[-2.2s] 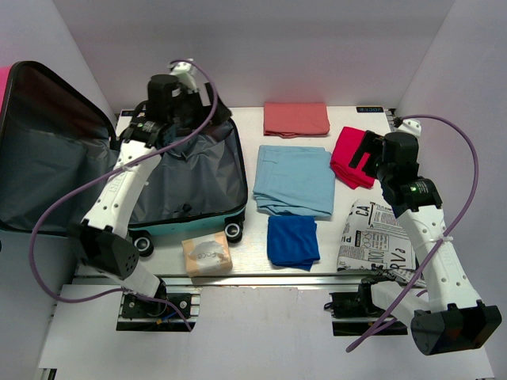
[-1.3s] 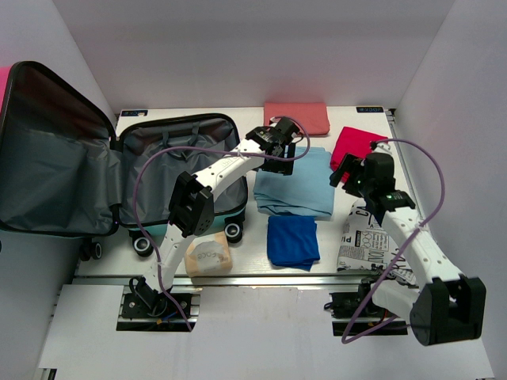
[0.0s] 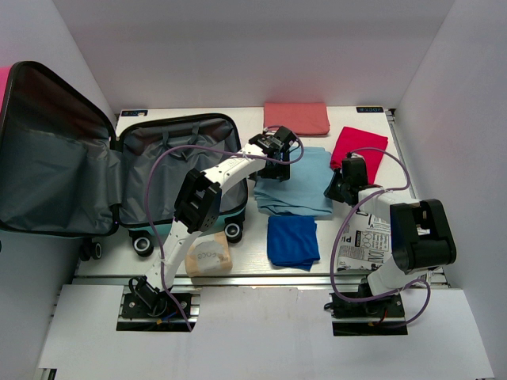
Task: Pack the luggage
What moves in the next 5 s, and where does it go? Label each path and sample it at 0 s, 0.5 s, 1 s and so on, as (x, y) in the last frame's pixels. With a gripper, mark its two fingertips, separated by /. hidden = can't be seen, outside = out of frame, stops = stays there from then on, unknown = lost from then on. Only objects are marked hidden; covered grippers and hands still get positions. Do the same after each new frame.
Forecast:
light blue folded garment: (294, 180) (298, 180) (300, 180) (295, 172) (278, 146) (283, 157) (297, 177) (298, 178) (300, 178) (292, 162) (247, 149)
robot's left gripper: (256, 179)/(279, 179) (258, 183)/(281, 181) (275, 183)/(275, 183) (272, 163)/(277, 163) (244, 125)/(249, 125) (267, 151)/(271, 151) (262, 170)/(282, 170) (268, 174)/(290, 176) (282, 177)/(289, 178) (284, 165)/(291, 167) (223, 131)/(232, 131)
robot's right gripper: (327, 192)/(329, 193) (334, 192)/(334, 192) (332, 192)/(332, 192) (324, 174)/(324, 174) (291, 128)/(291, 128) (315, 156)/(315, 156) (332, 185)/(332, 185) (332, 186)/(332, 186) (333, 187)/(333, 187) (325, 164)/(325, 164) (260, 131)/(260, 131)

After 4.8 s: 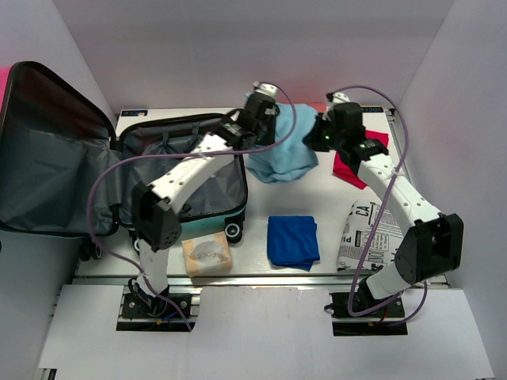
light blue folded garment: (282, 142) (206, 157) (202, 162) stops
newspaper-print garment: (385, 241) (385, 241) (385, 241) (385, 241) (385, 241) (385, 241) (385, 241) (385, 241) (382, 240) (332, 208) (314, 196)
dark blue folded cloth: (292, 241) (292, 241) (292, 241) (292, 241) (292, 241) (292, 241) (292, 241) (292, 241) (292, 241) (274, 230) (274, 230)
robot's left gripper: (263, 134)/(272, 135) (190, 152)/(199, 151) (183, 162)/(191, 162) (178, 166)/(186, 165) (177, 165)/(185, 164) (156, 150)/(181, 144) (172, 147)/(197, 141) (244, 155)/(266, 156) (251, 169)/(274, 171) (249, 157)/(273, 159) (248, 161)/(271, 164)
robot's right gripper: (303, 140)/(303, 140) (226, 147)/(226, 147) (225, 158)/(225, 158) (227, 161)/(227, 161) (227, 162)/(228, 162) (218, 165)/(236, 160) (229, 151)/(252, 145) (329, 214)/(354, 223) (337, 228)/(361, 237) (289, 183)/(309, 190) (267, 151)/(284, 158)

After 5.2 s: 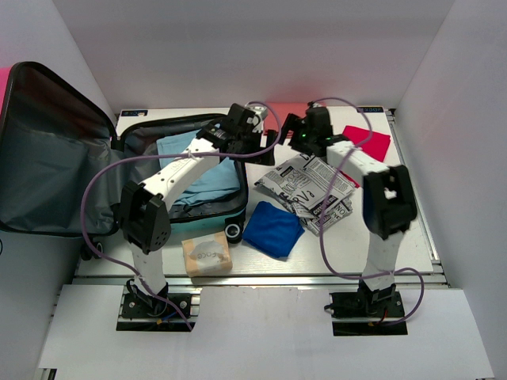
newspaper-print garment: (307, 191) (306, 191) (305, 190) (304, 188) (302, 182) (281, 154) (240, 144) (207, 156) (203, 159) (203, 164) (202, 166)
robot's left gripper: (251, 159)/(274, 163) (272, 160)/(290, 168) (274, 169)/(292, 176) (279, 172)/(285, 174) (281, 172)/(284, 173) (271, 138)/(274, 139) (212, 146)/(216, 145) (175, 155)/(180, 154) (170, 163)/(174, 162) (158, 174)/(176, 168) (154, 168)/(172, 162)
robot's right gripper: (274, 140)/(293, 147) (321, 191)/(341, 204) (321, 205)/(338, 220) (320, 194)/(334, 209) (324, 197)/(329, 201) (314, 156)/(320, 157) (245, 139)/(251, 137) (219, 149)/(225, 147) (220, 159)/(226, 157) (218, 159)/(231, 155) (217, 136)/(239, 130)

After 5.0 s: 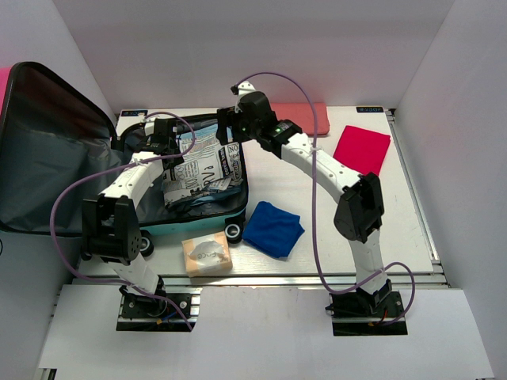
bright red folded cloth: (361, 155) (361, 155) (361, 155) (361, 155) (361, 156) (350, 169) (329, 189) (318, 198) (321, 196) (326, 194) (322, 200)
robot's left gripper: (154, 168)/(172, 162) (168, 166)/(168, 166) (164, 163)/(172, 160) (149, 129)/(175, 119) (167, 155)/(192, 146) (174, 144)/(198, 136) (222, 141)/(244, 137) (272, 173)/(293, 173) (301, 211)/(320, 211) (299, 191)/(318, 192) (276, 179)/(296, 181)
robot's right gripper: (217, 136)/(239, 130) (211, 155)/(230, 148) (213, 159)/(232, 151) (258, 135)/(282, 131) (341, 147)/(363, 152) (335, 157)/(356, 161) (301, 191)/(322, 194) (330, 150)/(351, 157) (323, 165)/(342, 172) (326, 188)/(345, 198) (332, 185)/(352, 196)

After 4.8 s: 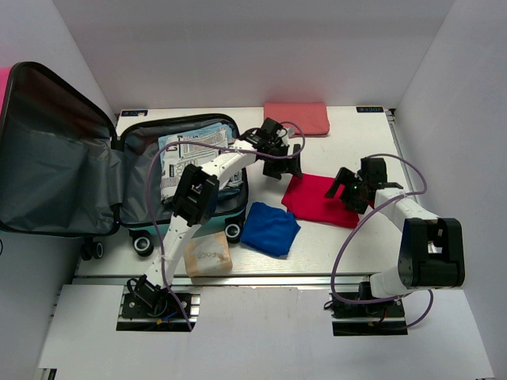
bright red folded cloth: (322, 200) (322, 200) (322, 200) (324, 198) (315, 171) (275, 146) (224, 166) (208, 153) (204, 151) stops
robot's left gripper: (283, 179)/(302, 178) (277, 185)/(297, 188) (292, 194)/(306, 196) (303, 198)/(303, 198) (301, 163)/(302, 163) (252, 144)/(254, 144) (200, 167)/(201, 166) (179, 159)/(181, 159) (174, 154)/(176, 153) (177, 158)/(178, 158) (169, 158)/(176, 156)
robot's right gripper: (326, 196)/(345, 207) (343, 193)/(363, 205) (342, 197)/(360, 209) (346, 203)/(347, 204) (334, 168)/(335, 168) (284, 140)/(285, 140) (239, 163)/(240, 162) (222, 143)/(223, 143) (223, 147)/(224, 146) (227, 146)/(228, 146) (220, 148)/(231, 147)

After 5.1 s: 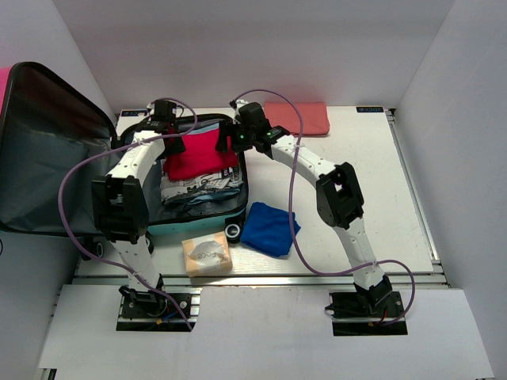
salmon folded cloth: (296, 120) (297, 120) (297, 120) (305, 133) (318, 166) (324, 188) (324, 188) (324, 189) (323, 189) (316, 178) (284, 137)
robot's left gripper: (164, 157)/(177, 152) (152, 141)/(177, 131) (169, 150)/(193, 144) (183, 137)/(205, 132) (198, 133)/(220, 129) (277, 142)/(296, 148) (285, 154)/(304, 161) (298, 164)/(314, 171) (309, 174)/(309, 174) (307, 163)/(307, 163) (263, 126)/(263, 126)
robot's right gripper: (217, 148)/(232, 146) (243, 115)/(263, 114) (298, 123)/(316, 126) (302, 135)/(320, 139) (308, 187)/(328, 192) (324, 189)/(346, 196) (339, 191)/(360, 204) (346, 201)/(365, 215) (345, 200)/(355, 207) (342, 186)/(344, 187) (295, 132)/(297, 132)

